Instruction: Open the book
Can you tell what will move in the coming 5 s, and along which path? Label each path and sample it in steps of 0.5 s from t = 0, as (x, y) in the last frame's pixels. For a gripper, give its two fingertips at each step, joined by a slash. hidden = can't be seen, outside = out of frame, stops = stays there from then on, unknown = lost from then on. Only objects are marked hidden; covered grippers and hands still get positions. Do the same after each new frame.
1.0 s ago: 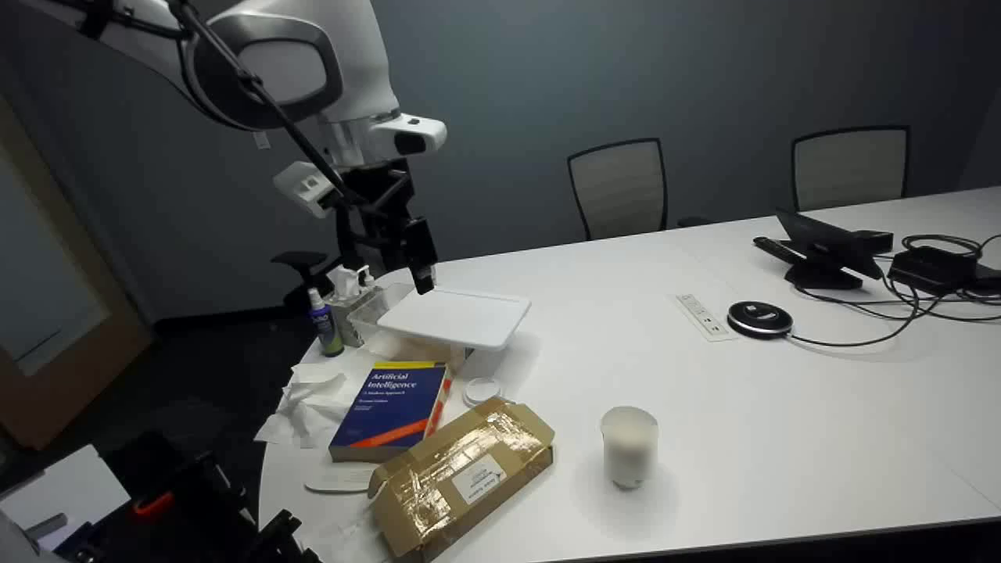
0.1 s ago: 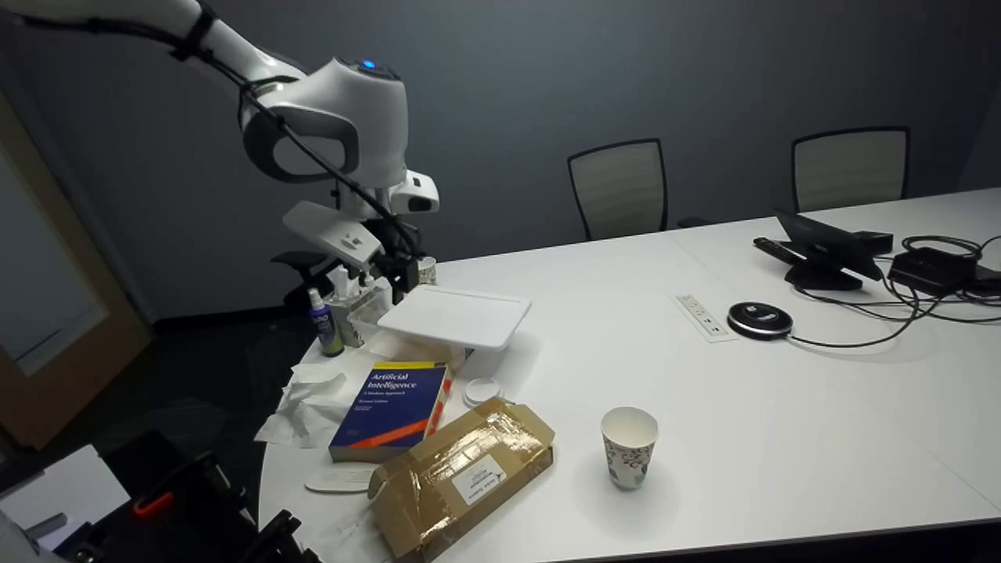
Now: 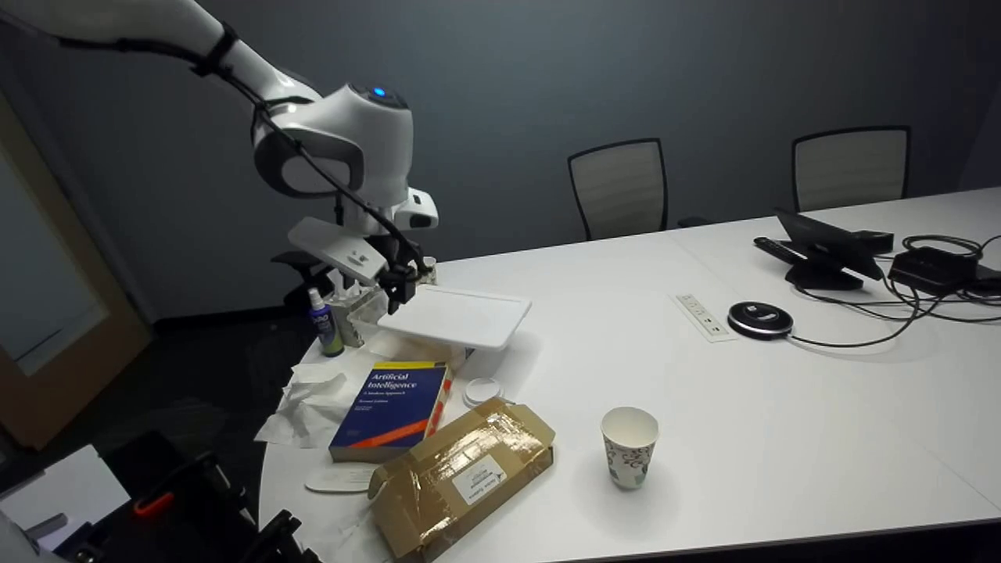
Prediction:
gripper: (394, 309)/(353, 286) (380, 368)/(339, 347) (397, 398)/(358, 378) (421, 403)/(383, 384) (439, 403)/(399, 390) (436, 404)/(396, 391) (434, 405)/(394, 391) (404, 405)/(368, 381) (397, 395)/(364, 369) stops

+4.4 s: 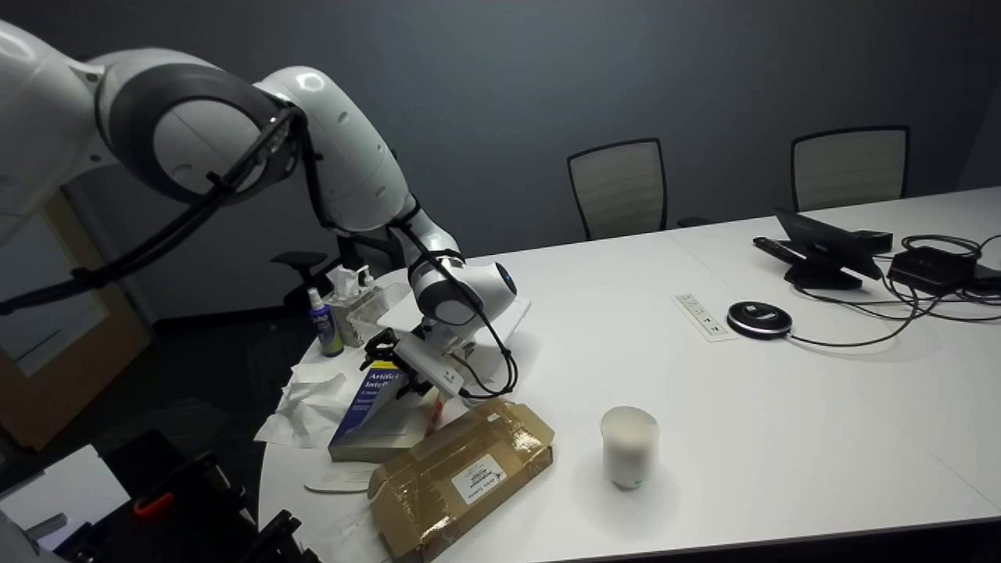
blue Artificial Intelligence textbook: (389, 407) (389, 405) (388, 404) (386, 402) (374, 399) (364, 398) (357, 397) (352, 399) (350, 403) (353, 411) (353, 411)
gripper: (396, 396)/(364, 371) (399, 392)/(367, 369) (387, 378)/(355, 358) (366, 353)/(336, 335) (345, 342)/(316, 322) (324, 342)/(295, 321) (306, 350)/(277, 329) (298, 364)/(268, 344) (302, 375)/(270, 360) (324, 396)/(289, 385) (328, 401)/(292, 390)

